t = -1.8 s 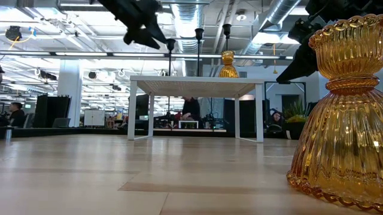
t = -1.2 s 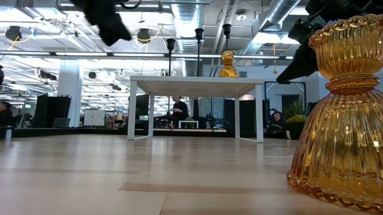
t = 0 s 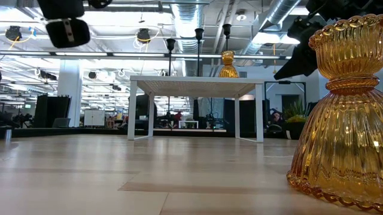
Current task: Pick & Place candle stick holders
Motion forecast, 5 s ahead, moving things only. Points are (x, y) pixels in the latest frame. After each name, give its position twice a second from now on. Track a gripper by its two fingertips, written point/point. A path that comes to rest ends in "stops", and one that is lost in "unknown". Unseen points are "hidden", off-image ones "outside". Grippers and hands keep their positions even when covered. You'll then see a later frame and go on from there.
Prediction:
clear ribbed glass candlestick holder: hidden hidden hidden hidden (31, 115) (119, 118) (136, 118) stops
robot's left gripper: (73, 14)/(73, 14) outside outside outside (7, 99)/(7, 99) (103, 138)/(103, 138) (108, 139)/(108, 139) (99, 115)/(99, 115) (89, 109)/(89, 109) (92, 105)/(90, 105) (99, 111)/(90, 110)

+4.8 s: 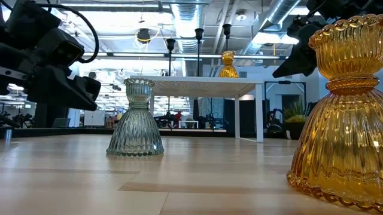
clear ribbed glass candlestick holder: (136, 118) (136, 118) (136, 118) (136, 118) (136, 118) (135, 118) (135, 118) (140, 115) (146, 83) (158, 59) (162, 56)
robot's left gripper: (94, 106)/(88, 105) (107, 116)/(92, 114) (116, 103)/(96, 97) (135, 113)/(110, 105) (154, 111)/(130, 102) (158, 103)/(132, 92) (162, 110)/(141, 101) (165, 108)/(156, 101) (166, 77)/(163, 69) (168, 48)/(169, 41) (170, 50)/(172, 42)

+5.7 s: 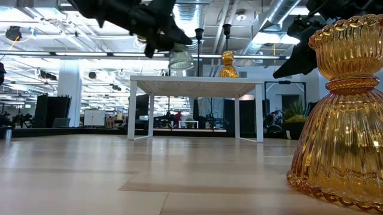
clear ribbed glass candlestick holder: (180, 52) (196, 65) stops
robot's left gripper: (187, 48)/(190, 43) (202, 60)/(206, 57) (201, 61)/(205, 58) (202, 65)/(207, 62) (202, 64)/(208, 60) (201, 64)/(209, 59) (201, 64)/(209, 58) (202, 63)/(209, 57) (197, 60)/(205, 55) (195, 59)/(206, 52) (185, 45)/(194, 35)

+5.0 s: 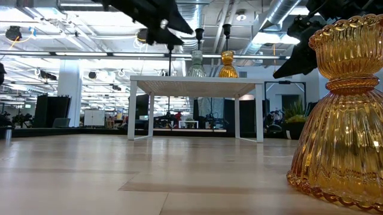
amber ribbed glass candlestick holder: (346, 118) (346, 118) (346, 118) (346, 118) (346, 118) (346, 118) (346, 118) (346, 118) (346, 118) (338, 118) (307, 119)
robot's left gripper: (183, 44)/(192, 34) (163, 35)/(161, 22) (154, 46)/(151, 39) (157, 41)/(154, 34) (141, 53)/(140, 52) (117, 42)/(117, 42) (115, 41)/(115, 41) (115, 41)/(115, 41) (115, 41)/(115, 41) (115, 42)/(115, 41) (118, 60)/(118, 60)
robot's right gripper: (274, 76)/(274, 76) (274, 76)/(274, 76) (274, 76)/(274, 76) (274, 74)/(274, 74) (283, 66)/(283, 66) (293, 69)/(293, 69) (302, 65)/(302, 65) (318, 92)/(318, 92) (344, 130)/(335, 133) outside outside

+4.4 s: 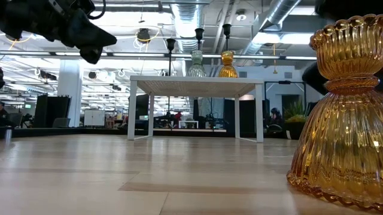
amber ribbed glass candlestick holder: (346, 118) (315, 118) (284, 119) (254, 119) (229, 120) (205, 121) (185, 122) stops
robot's left gripper: (115, 40)/(115, 40) (118, 55)/(117, 54) (119, 63)/(119, 63) (120, 62)/(120, 62) (120, 62)/(120, 61) (120, 62)/(120, 61) (120, 61)/(120, 61) (113, 66)/(113, 66) (110, 62)/(110, 62) (141, 96)/(141, 96) (151, 107)/(151, 107)
robot's right gripper: outside outside outside (277, 134)/(277, 134) (214, 126)/(214, 126) (192, 124)/(192, 124) (184, 119)/(184, 119) (238, 50)/(238, 50) (261, 77)/(261, 77) (274, 88)/(274, 88) (269, 92)/(269, 92)

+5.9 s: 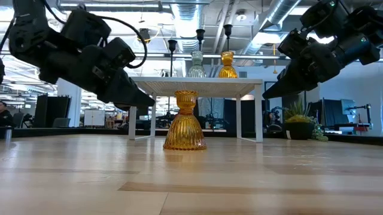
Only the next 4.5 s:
amber ribbed glass candlestick holder: (185, 122) (185, 122) (185, 122) (185, 122) (185, 122) (185, 122) (184, 120) (175, 115) (165, 109) (160, 106)
robot's left gripper: (152, 103)/(152, 102) (156, 98)/(156, 98) (157, 116)/(157, 116) (170, 106)/(168, 103) (181, 111)/(176, 104) (193, 111)/(191, 105) (194, 109)/(193, 103) (195, 106)/(194, 102) (193, 104)/(192, 99) (166, 59)/(167, 53)

